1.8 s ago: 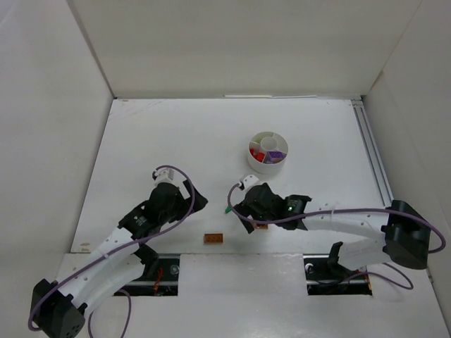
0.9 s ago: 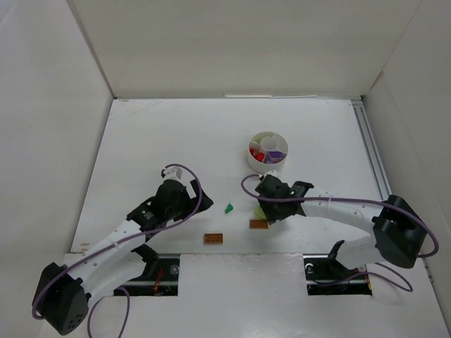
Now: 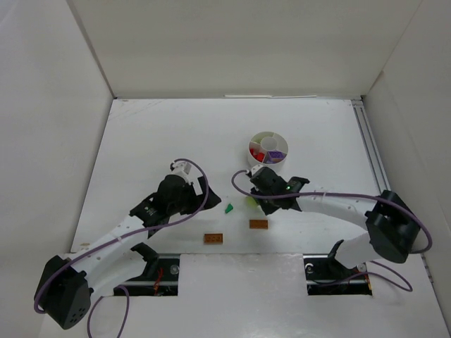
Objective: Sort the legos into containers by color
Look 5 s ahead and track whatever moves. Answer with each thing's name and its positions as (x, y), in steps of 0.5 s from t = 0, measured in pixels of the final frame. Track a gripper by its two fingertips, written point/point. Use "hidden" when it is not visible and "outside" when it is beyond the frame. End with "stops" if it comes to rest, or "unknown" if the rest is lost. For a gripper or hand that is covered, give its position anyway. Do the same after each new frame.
lime green lego brick: (251, 201) (240, 191) (239, 186) (238, 184) (238, 189) (239, 202) (241, 208) (242, 204) (235, 188) (243, 155) (259, 133)
long green lego brick: hidden (246, 188) (245, 185) (245, 183) (246, 190) (248, 203) (251, 209) (252, 208) (267, 194) (293, 171) hidden
short green lego brick: hidden hidden hidden hidden (245, 184) (248, 198) (251, 204) (252, 201) (268, 187) (295, 164) hidden
robot's left gripper: (199, 204)/(220, 199) (225, 194)/(241, 195) (237, 191)/(243, 192) (238, 190)/(243, 190) (237, 188)/(241, 192) (242, 211)/(241, 219) (243, 207)/(242, 216) (245, 204)/(244, 212) (237, 192)/(239, 200) (240, 155)/(246, 158) (257, 132)/(263, 134)
robot's right gripper: (263, 208)/(266, 206) (249, 200)/(252, 199) (246, 198)/(249, 196) (244, 200)/(253, 194) (257, 208)/(269, 185) (253, 215)/(257, 189) (248, 218)/(249, 192) (245, 209)/(245, 200) (259, 194)/(262, 185) (290, 166)/(298, 162) (315, 150)/(325, 148)

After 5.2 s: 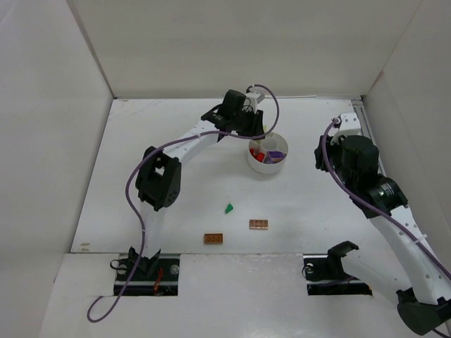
lime green lego brick: (263, 129) (264, 130) hidden hidden (261, 138) stops
long green lego brick: hidden hidden hidden (302, 162) (278, 171) (271, 169) (267, 162) (264, 160) (264, 160) (264, 164) (258, 173)
short green lego brick: hidden hidden hidden (303, 154) (280, 162) (274, 159) (272, 153) (269, 151) (269, 153) (269, 160) (263, 169)
robot's left gripper: (259, 134)/(264, 136) (260, 135)/(266, 136) (257, 134)/(269, 138) (254, 139)/(266, 146) (251, 158)/(253, 182) (256, 160)/(261, 174) (263, 159)/(265, 172) (266, 164)/(266, 170) (266, 168)/(266, 172) (259, 169)/(262, 175) (254, 178)/(257, 185)
robot's right gripper: (317, 149)/(327, 148) (320, 150)/(330, 149) (319, 151)/(329, 150) (298, 155)/(307, 152) (273, 165)/(277, 158) (267, 163)/(270, 159) (264, 155)/(267, 151) (262, 152)/(265, 148) (258, 161)/(263, 152) (264, 170)/(269, 158) (267, 167)/(271, 151)

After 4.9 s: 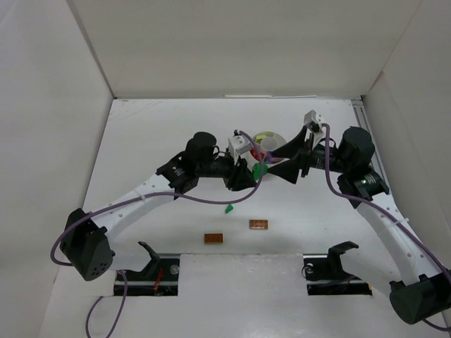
long green lego brick: (258, 173) (258, 177) (259, 181) (259, 181) (259, 181) (258, 173) (241, 142) (235, 125) (237, 124) (239, 126) (241, 127)
short green lego brick: (263, 168) (263, 172) (264, 175) (264, 176) (264, 175) hidden (289, 138) (287, 139) (285, 139) (282, 139) (281, 140)
robot's left gripper: (254, 176)/(257, 182) (254, 181)/(257, 188) (255, 184)/(258, 192) (255, 185)/(258, 192) (256, 184)/(258, 191) (259, 186)/(262, 194) (235, 147)/(241, 151) (230, 130)/(236, 132) (232, 133)/(238, 135) (234, 134)/(240, 136) (237, 134)/(242, 136)
robot's right gripper: (267, 168)/(272, 153) (263, 180)/(265, 162) (261, 183)/(262, 167) (260, 182)/(261, 166) (260, 178)/(261, 170) (265, 153)/(269, 147) (289, 138)/(297, 137) (288, 137)/(296, 137) (285, 137)/(293, 137) (283, 137)/(290, 137) (280, 138)/(288, 138)

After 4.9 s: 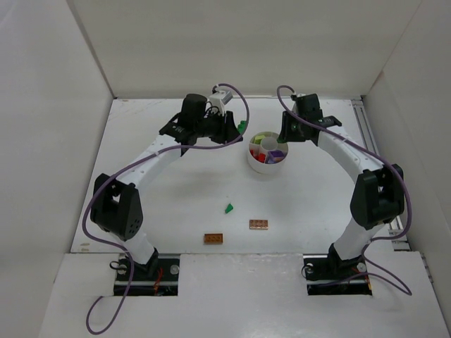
long green lego brick: (241, 127) (242, 126) (247, 134) (258, 140) (265, 143) (269, 149) (281, 142) (287, 137) (284, 140) (282, 144) (281, 145)
robot's left gripper: (236, 136)/(242, 138) (238, 134)/(243, 136) (244, 141)/(249, 145) (254, 147)/(259, 153) (256, 147)/(261, 153) (261, 152)/(266, 158) (250, 147)/(267, 166) (205, 152)/(225, 153) (206, 162)/(227, 161) (202, 160)/(223, 158) (183, 176)/(206, 168)
robot's right gripper: (280, 138)/(288, 138) (278, 138)/(290, 139) (278, 135)/(291, 134) (268, 140)/(277, 137) (270, 141)/(277, 140) (271, 144)/(272, 144) (280, 138)/(282, 137) (290, 129)/(292, 129) (284, 136)/(285, 136) (279, 135)/(291, 133) (230, 191)/(241, 176)

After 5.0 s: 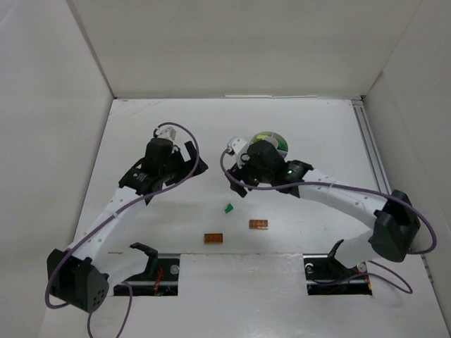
robot's left gripper: (184, 175)/(207, 166) (175, 189)/(197, 178) (174, 190)/(196, 179) (179, 189)/(201, 179) (187, 170)/(210, 162) (193, 162)/(215, 156) (195, 162)/(217, 155) (195, 166)/(216, 159) (183, 207)/(203, 195) (180, 215)/(199, 201) (179, 215)/(199, 201)
robot's right gripper: (231, 186)/(243, 172) (224, 213)/(235, 200) (227, 209)/(232, 204) (239, 177)/(245, 173) (283, 137)/(290, 136) (278, 139)/(285, 138) (275, 138)/(286, 137) (276, 136)/(288, 134) (240, 190)/(251, 177) (247, 229)/(259, 216) (252, 230)/(264, 217)

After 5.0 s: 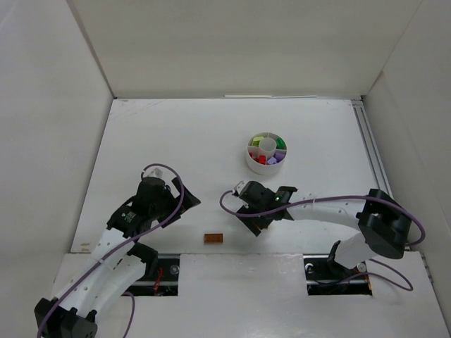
flat brown lego plate: (259, 224) (259, 226) hidden (264, 134) (264, 137) (265, 142) (268, 148) stops
robot's left gripper: (179, 215)/(199, 201) (179, 214)/(198, 200) (182, 194)/(203, 182) (182, 169)/(203, 158) (184, 165)/(205, 155) (183, 168)/(204, 157) (184, 200)/(202, 184) (191, 228)/(203, 205) (207, 240)/(229, 224) (205, 247)/(226, 229) (208, 243)/(225, 223)
robot's right gripper: (252, 230)/(264, 217) (254, 227)/(259, 221) (243, 183)/(249, 177) (261, 135)/(268, 131) (259, 136)/(265, 132) (262, 146)/(269, 142) (264, 144)/(278, 137) (277, 142)/(298, 138) (276, 147)/(297, 143) stops

